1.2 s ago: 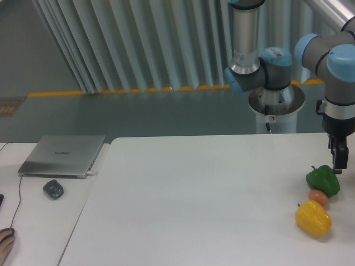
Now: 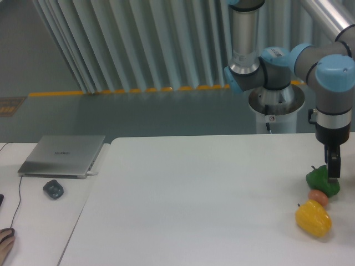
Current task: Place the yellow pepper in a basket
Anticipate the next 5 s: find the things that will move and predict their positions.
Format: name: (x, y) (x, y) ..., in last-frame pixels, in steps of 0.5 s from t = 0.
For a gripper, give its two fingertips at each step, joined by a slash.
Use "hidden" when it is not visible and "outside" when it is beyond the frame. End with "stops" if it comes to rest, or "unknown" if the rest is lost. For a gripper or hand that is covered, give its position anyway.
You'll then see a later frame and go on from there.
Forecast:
yellow bell pepper: (313, 219) (313, 219) (313, 219) (313, 219) (313, 219) (313, 219) (316, 214) (343, 190) hidden hidden hidden
gripper: (332, 180)/(328, 157) (325, 203)/(332, 180) (306, 220)/(320, 197) (308, 223)/(325, 201) (307, 226)/(324, 203) (308, 228)/(322, 209) (313, 223)/(319, 213) (335, 197)/(341, 186) outside outside outside

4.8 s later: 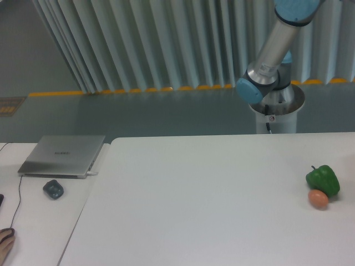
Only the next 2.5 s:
gripper: outside outside outside outside outside/(354, 147) (336, 175)/(328, 153)

